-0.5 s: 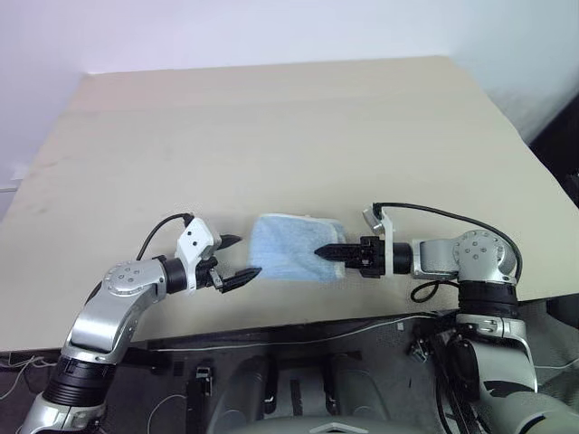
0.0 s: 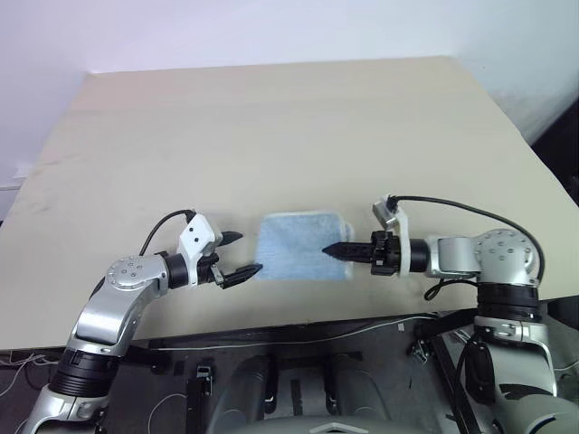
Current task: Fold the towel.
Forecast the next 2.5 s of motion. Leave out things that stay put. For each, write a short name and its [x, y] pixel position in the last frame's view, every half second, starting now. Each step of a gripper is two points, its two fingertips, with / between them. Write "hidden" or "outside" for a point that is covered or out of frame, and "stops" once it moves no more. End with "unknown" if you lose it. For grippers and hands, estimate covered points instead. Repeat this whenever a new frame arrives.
light blue towel: [303, 246] [395, 184] [447, 155] [445, 173] [446, 181] [444, 181]
left gripper: [243, 235]/[263, 266] [246, 225]/[266, 256] [247, 221]/[267, 251] [247, 221]/[266, 250] [250, 220]/[269, 251] [249, 212]/[268, 244]
right gripper: [322, 250]/[325, 252] [407, 182]/[407, 186] [455, 154]/[454, 159] [452, 185]/[451, 190] [456, 185]/[451, 205] [461, 190]/[460, 206]

